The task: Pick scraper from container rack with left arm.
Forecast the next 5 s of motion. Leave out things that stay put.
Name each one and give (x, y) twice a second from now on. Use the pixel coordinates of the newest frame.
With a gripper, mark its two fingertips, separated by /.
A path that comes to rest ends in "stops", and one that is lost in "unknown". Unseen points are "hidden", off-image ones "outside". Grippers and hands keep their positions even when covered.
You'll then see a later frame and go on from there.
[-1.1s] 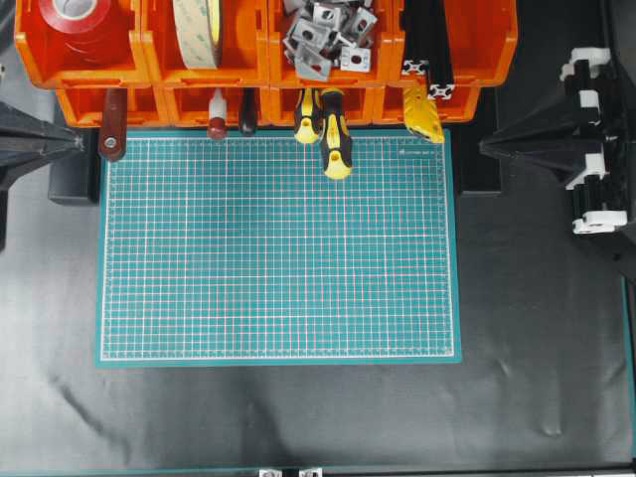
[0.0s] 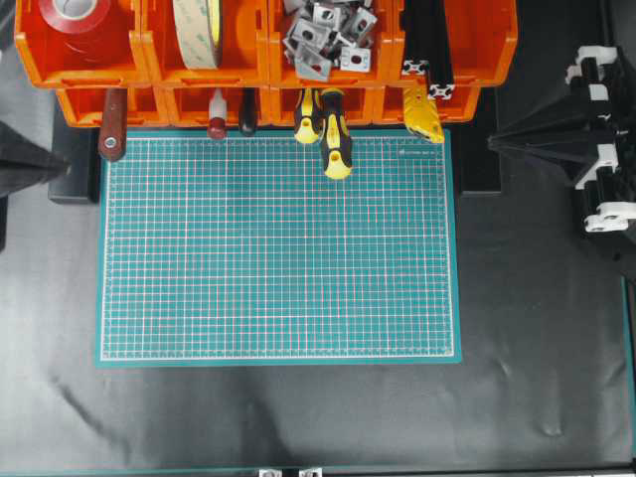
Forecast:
scraper with wooden handle: (116, 84) (116, 84) (116, 84) (116, 84) (116, 84) (116, 84) (124, 135) (133, 198) (213, 288) (275, 254) (289, 224)
robot's left gripper: (67, 157)/(66, 165) (82, 152)/(84, 159) (116, 181)/(116, 187) (116, 153)/(119, 206) (111, 109)/(115, 174) (115, 115)/(120, 177) (122, 140)/(125, 168) (89, 209)/(88, 228) (187, 341)/(180, 356) (262, 270)/(253, 285) (277, 247)/(268, 262)
robot's right gripper: (493, 140)/(492, 129) (493, 136)/(492, 125) (494, 136)/(493, 125) (498, 139)/(497, 128) (503, 141)/(502, 130) (504, 142)/(503, 131) (505, 142)/(504, 131) (507, 140)/(507, 129) (512, 140)/(511, 130) (527, 129)/(526, 119) (528, 129)/(527, 119)

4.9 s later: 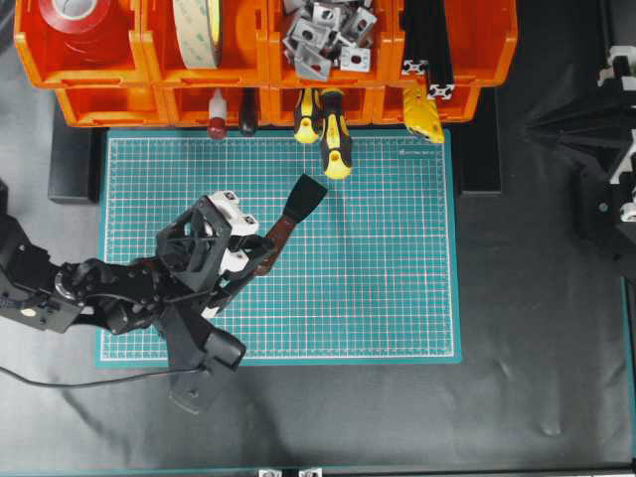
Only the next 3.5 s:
scraper with wooden handle: (288, 226) (291, 219) (290, 227) (284, 234) (277, 239) (272, 243) stops
robot's left gripper: (277, 248)/(268, 263) (282, 239)/(273, 255) (286, 218)/(268, 283) (244, 232)/(262, 300) (221, 242)/(242, 309) (173, 227)/(189, 299) (71, 159)/(72, 237) (61, 152)/(60, 232)

